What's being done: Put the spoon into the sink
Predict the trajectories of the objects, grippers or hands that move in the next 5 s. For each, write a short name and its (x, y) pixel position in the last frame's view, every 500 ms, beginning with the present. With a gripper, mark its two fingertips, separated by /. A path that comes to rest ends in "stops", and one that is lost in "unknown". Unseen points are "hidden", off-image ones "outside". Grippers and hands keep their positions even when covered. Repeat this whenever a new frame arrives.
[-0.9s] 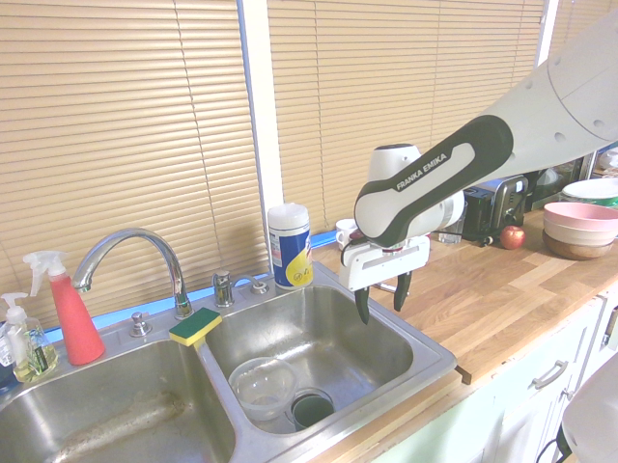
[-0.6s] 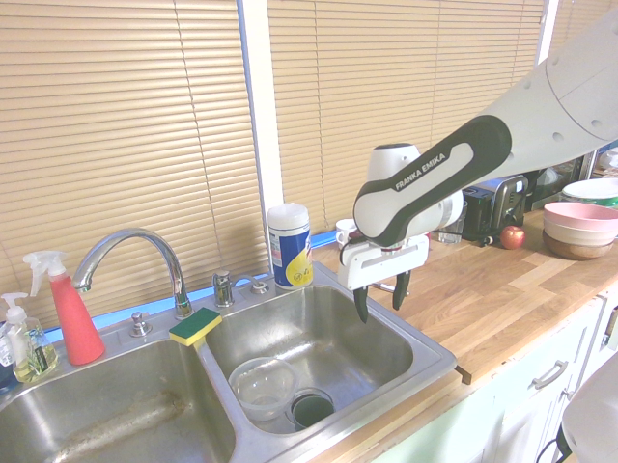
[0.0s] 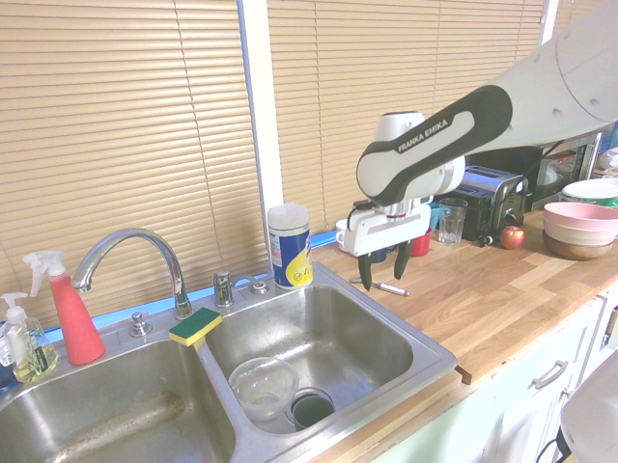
metal spoon: (380, 286) (380, 286) (380, 286) (380, 286) (380, 286) (380, 286) (380, 287) (378, 287) (373, 281) (350, 281) (333, 331)
robot gripper: (368, 290)/(398, 279) (380, 279)/(404, 268) (387, 277)/(408, 267) (389, 284)/(408, 273) (388, 290)/(405, 278) (388, 293)/(401, 284) (389, 294)/(396, 289) (390, 296)/(396, 291) (384, 288)/(390, 284) (362, 288)/(368, 284) (345, 339)/(350, 334)

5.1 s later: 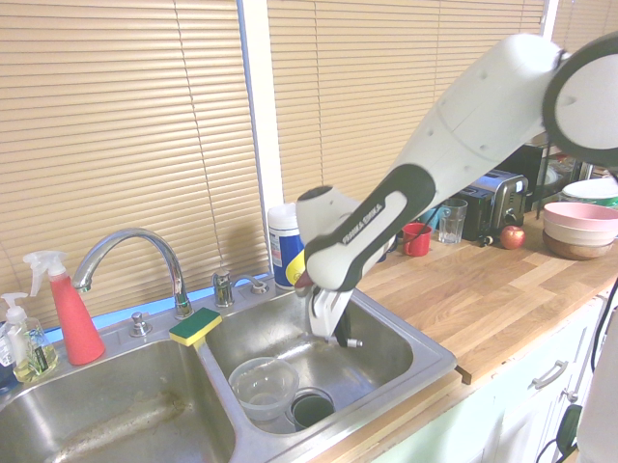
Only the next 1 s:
metal spoon: (330, 339) (335, 352) (341, 366)
robot gripper: (343, 346)/(348, 341) (348, 359)/(352, 354) (352, 372)/(357, 367)

